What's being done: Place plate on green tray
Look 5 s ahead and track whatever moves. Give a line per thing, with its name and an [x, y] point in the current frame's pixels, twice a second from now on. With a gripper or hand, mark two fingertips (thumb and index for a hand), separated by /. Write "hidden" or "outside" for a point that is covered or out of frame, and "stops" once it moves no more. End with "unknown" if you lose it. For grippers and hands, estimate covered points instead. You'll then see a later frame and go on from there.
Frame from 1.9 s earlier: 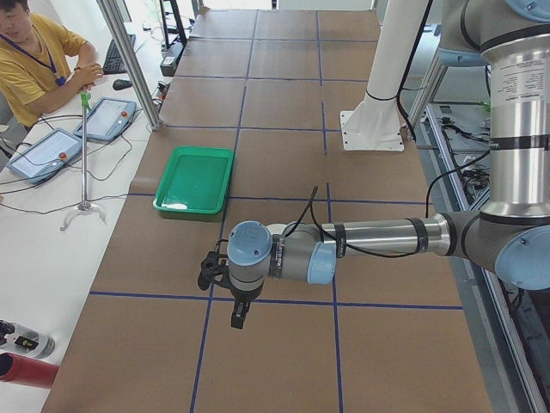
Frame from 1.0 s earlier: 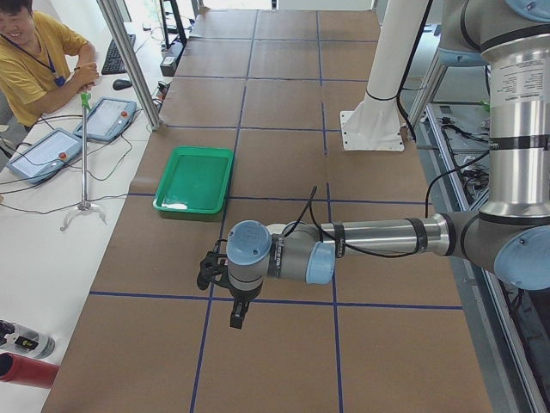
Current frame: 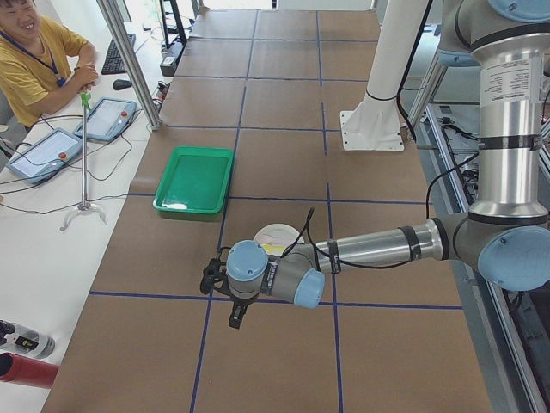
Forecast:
white plate with yellow utensil: [279, 247] [279, 247] [279, 247] [279, 247] [279, 247] [279, 247] [279, 246] [277, 243] [276, 241] [267, 238] [253, 227]
black robot gripper: [234, 328]/[238, 317] [238, 313]/[242, 302] [243, 298]/[246, 288] [247, 282]/[250, 273] [254, 282]/[256, 272] [260, 282]/[262, 272] [263, 279]/[265, 271] [263, 276]/[265, 269] [264, 272]/[264, 267] [257, 269]/[258, 264] [243, 258]/[244, 253]

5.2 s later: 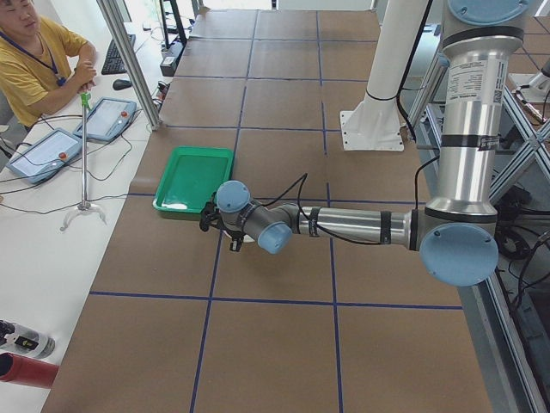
white plate with yellow utensil: [245, 220] [222, 206] [200, 191] [191, 180] [192, 176] [193, 177] [195, 176] stops
black robot gripper: [235, 251]/[235, 246] [210, 235]/[211, 230] [186, 219]/[187, 214] [174, 207]/[175, 202] [173, 202]/[175, 197] [175, 200]/[176, 195] [178, 198]/[179, 193] [181, 196]/[183, 190] [180, 215]/[184, 210] [195, 241]/[201, 236] [228, 272]/[233, 266]
human hand on the left: [89, 64]/[96, 71] [64, 52]/[68, 53] [39, 41]/[39, 35] [30, 37]/[31, 27] [34, 37]/[37, 28] stops

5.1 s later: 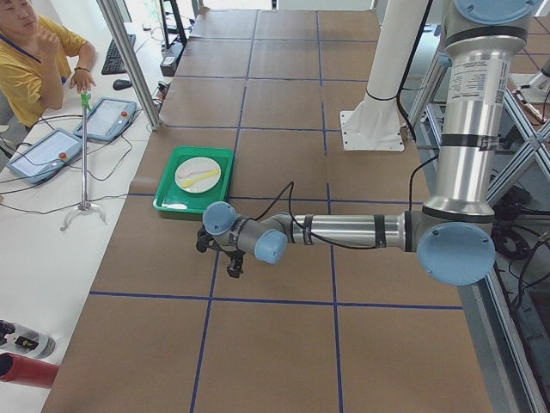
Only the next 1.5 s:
black robot gripper: [233, 277]/[238, 271] [246, 287]/[250, 280] [259, 298]/[261, 289] [271, 308]/[273, 298]

